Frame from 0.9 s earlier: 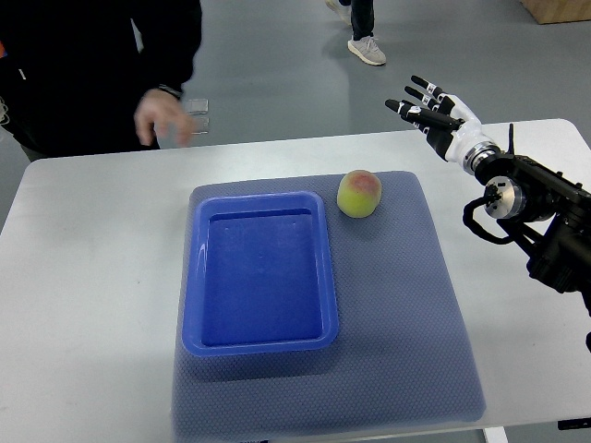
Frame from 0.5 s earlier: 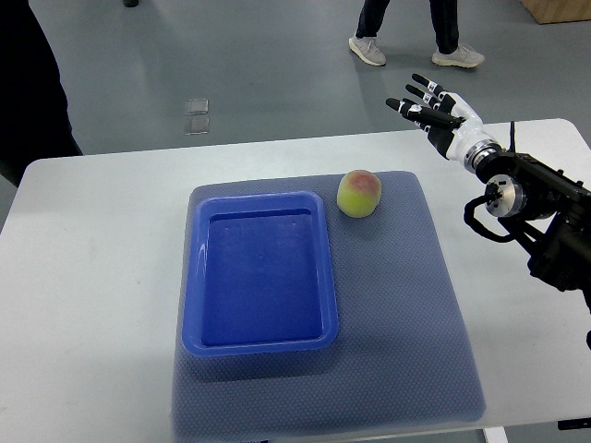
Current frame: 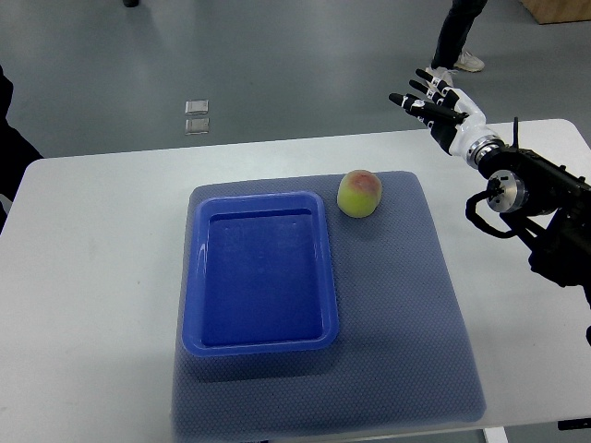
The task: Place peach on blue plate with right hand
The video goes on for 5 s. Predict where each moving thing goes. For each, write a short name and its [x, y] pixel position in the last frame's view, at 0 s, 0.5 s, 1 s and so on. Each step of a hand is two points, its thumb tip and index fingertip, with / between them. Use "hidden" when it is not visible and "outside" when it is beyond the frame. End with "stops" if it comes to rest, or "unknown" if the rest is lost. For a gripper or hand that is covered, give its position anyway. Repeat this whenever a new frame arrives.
yellow-red peach: [359, 194] [359, 194] [359, 194] [359, 194] [359, 194] [359, 194] [359, 194] [352, 187] [313, 175] [272, 233] [257, 260]
right robot hand: [407, 106]/[391, 96] [406, 102]/[389, 93] [392, 110]/[377, 92] [362, 137]/[349, 96] [340, 163]/[327, 106] [352, 190]/[328, 139] [361, 212]/[330, 169] [350, 208]/[330, 180] [314, 196]/[290, 169] [279, 255]/[245, 233] [274, 235]/[247, 207]

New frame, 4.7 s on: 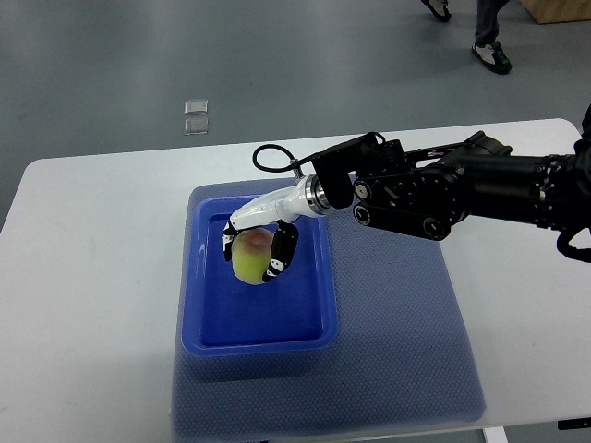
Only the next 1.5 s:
yellow-red peach: [255, 257] [258, 262] [261, 267] [264, 271]
right robot hand: [265, 279]/[227, 258] [280, 206]/[261, 172] [295, 133]/[295, 86] [307, 75]/[322, 18]

